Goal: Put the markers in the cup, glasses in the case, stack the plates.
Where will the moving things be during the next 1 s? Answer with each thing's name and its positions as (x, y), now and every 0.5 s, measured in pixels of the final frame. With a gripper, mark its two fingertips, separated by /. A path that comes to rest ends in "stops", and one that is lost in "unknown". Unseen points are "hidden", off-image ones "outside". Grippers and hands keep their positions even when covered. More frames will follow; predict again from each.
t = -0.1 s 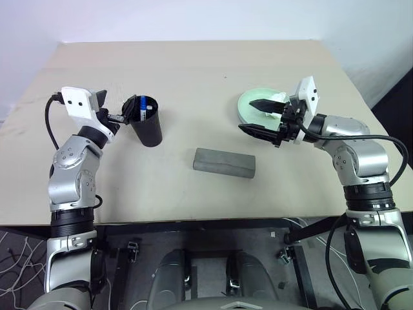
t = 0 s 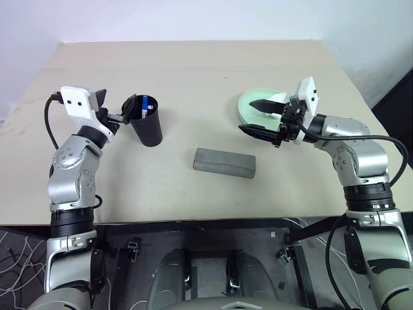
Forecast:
left gripper: (106, 89)/(136, 94) (110, 119)/(136, 129) (114, 144)/(136, 158)
right gripper: (249, 103)/(238, 126) (251, 109)/(242, 132) (253, 118)/(245, 142)

